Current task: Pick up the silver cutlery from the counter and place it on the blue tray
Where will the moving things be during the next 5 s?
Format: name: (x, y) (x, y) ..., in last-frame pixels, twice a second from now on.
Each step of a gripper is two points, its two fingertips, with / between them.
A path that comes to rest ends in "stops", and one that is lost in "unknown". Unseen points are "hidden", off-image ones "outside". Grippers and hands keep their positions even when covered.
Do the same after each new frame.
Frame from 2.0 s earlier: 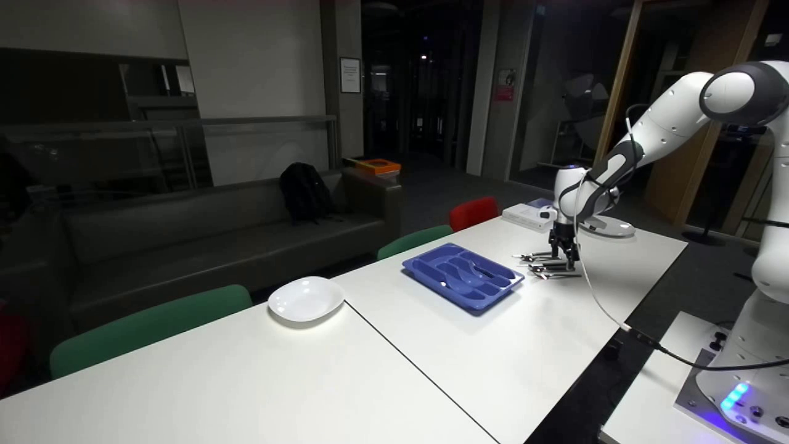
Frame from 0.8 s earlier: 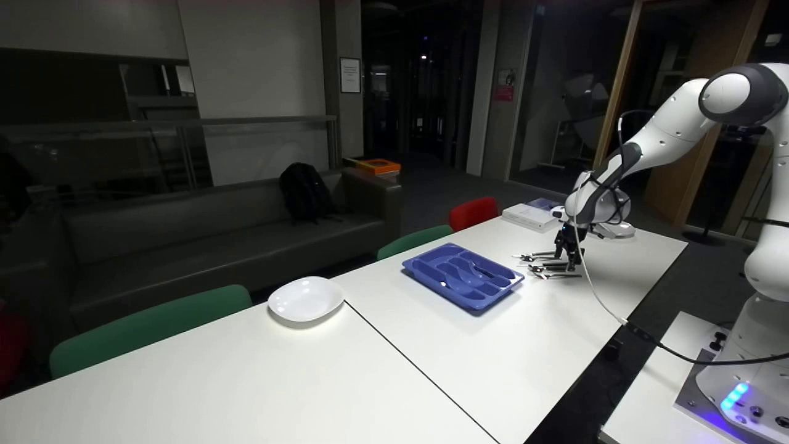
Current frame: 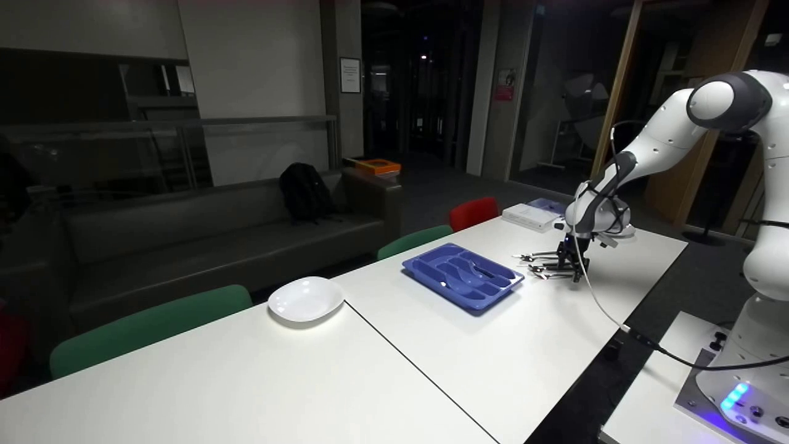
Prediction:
silver fork: (558, 275) (558, 275) (558, 275) (558, 275) (558, 275) (558, 275) (558, 275) (558, 274) (551, 266) (536, 254) (524, 248)
gripper: (560, 269)/(574, 282) (558, 270)/(571, 283) (555, 267)/(568, 280) (556, 268)/(569, 281) (556, 271)/(569, 283) (554, 271)/(567, 284) (554, 274)/(562, 282) (557, 277)/(558, 278) (553, 270)/(554, 271) (537, 252)/(538, 253) (525, 248)/(525, 249)

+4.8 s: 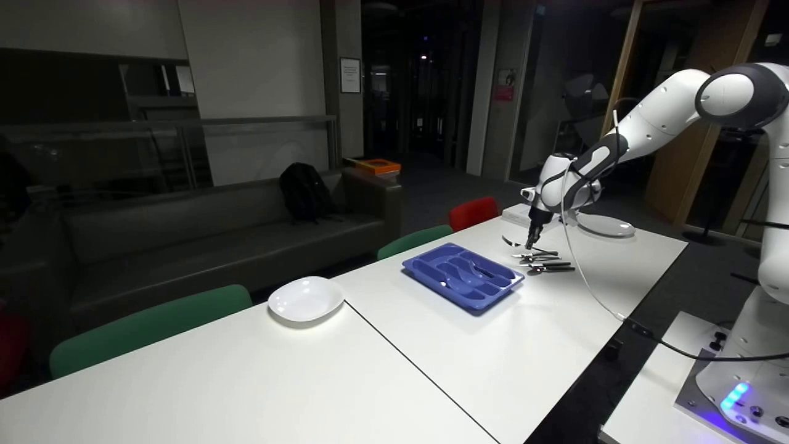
silver fork: (526, 247) (520, 251) (513, 257) (506, 257) (498, 255) (493, 253) (492, 254) (491, 259) (490, 266) stops
gripper: (528, 248)/(528, 249) (521, 251)/(521, 252) (515, 257)/(514, 258) (508, 259)/(508, 260) (499, 256)/(499, 257) (493, 253)/(492, 254) (492, 255)/(491, 256) (490, 258)/(489, 259) (488, 264)/(487, 265) (490, 260)/(482, 266) (494, 248)/(484, 257)

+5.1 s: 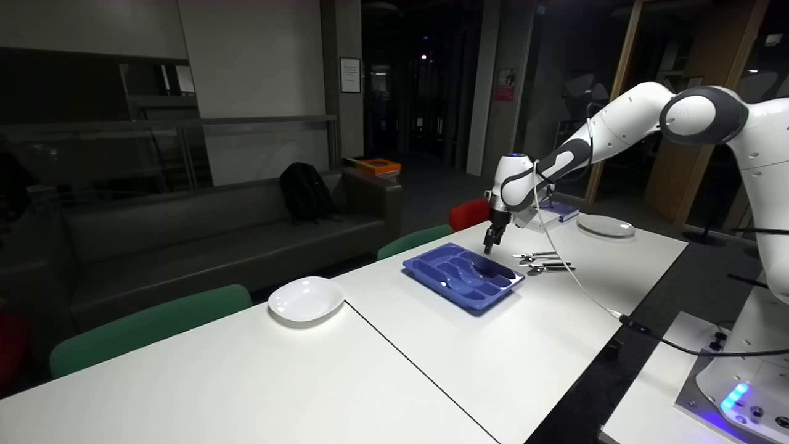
gripper: (496, 244)/(487, 254) (518, 240)/(516, 251) (539, 247)/(545, 259) (549, 249)/(560, 262) (554, 252)/(567, 265) (558, 258)/(571, 271) (555, 259)/(568, 271) (551, 260)/(564, 272) (550, 262)/(563, 274) stops

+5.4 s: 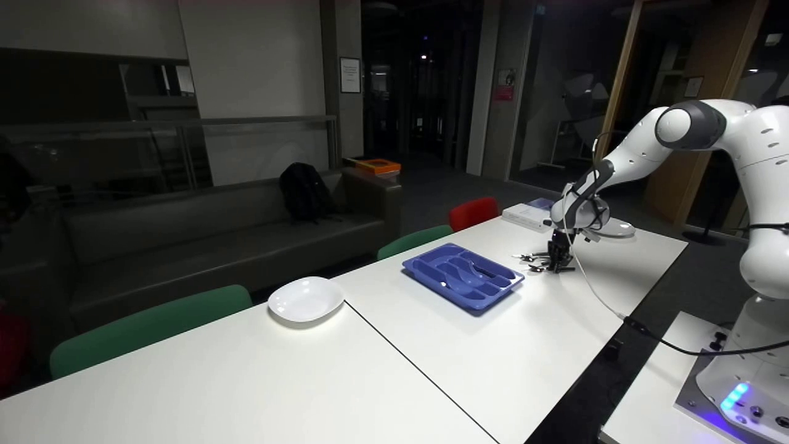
silver spoon: (551, 269) (550, 268) (539, 257) (524, 246) (512, 248) (508, 253) (507, 255) (502, 258) (497, 260) (490, 264) (485, 265)
gripper: (552, 268)/(556, 273) (552, 269)/(554, 271) (542, 259)/(543, 261) (524, 246)/(525, 248) (513, 248)/(513, 250) (509, 255)/(508, 257) (509, 255)/(508, 257) (508, 258)/(508, 260) (500, 260)/(499, 262) (489, 264)/(487, 265) (483, 264)/(481, 266)

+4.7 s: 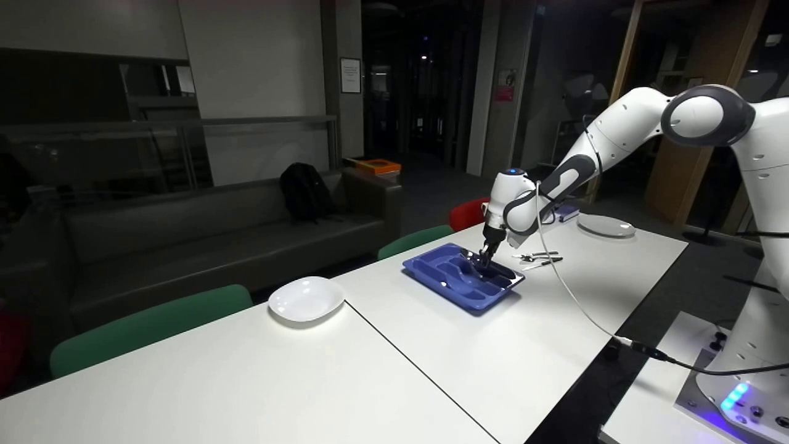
gripper: (485, 264)/(484, 266) (483, 264)/(481, 266) (483, 268)/(481, 270) (485, 269)/(480, 273) (488, 262)/(475, 271) (495, 249)/(486, 261) (510, 243)/(510, 256) (524, 246)/(530, 258) (530, 247)/(538, 259) stops

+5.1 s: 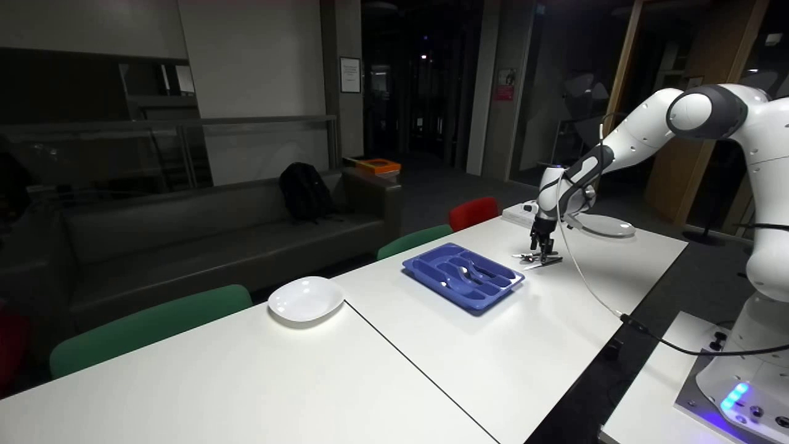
gripper: (533, 250)/(542, 262) (538, 246)/(548, 259) (538, 246)/(551, 258) (543, 250)/(557, 263) (543, 257)/(556, 269) (546, 260)/(559, 272) (546, 261)/(559, 273) (544, 259)/(557, 271) (546, 263)/(554, 270) (549, 265)/(550, 267) (542, 255)/(543, 257)

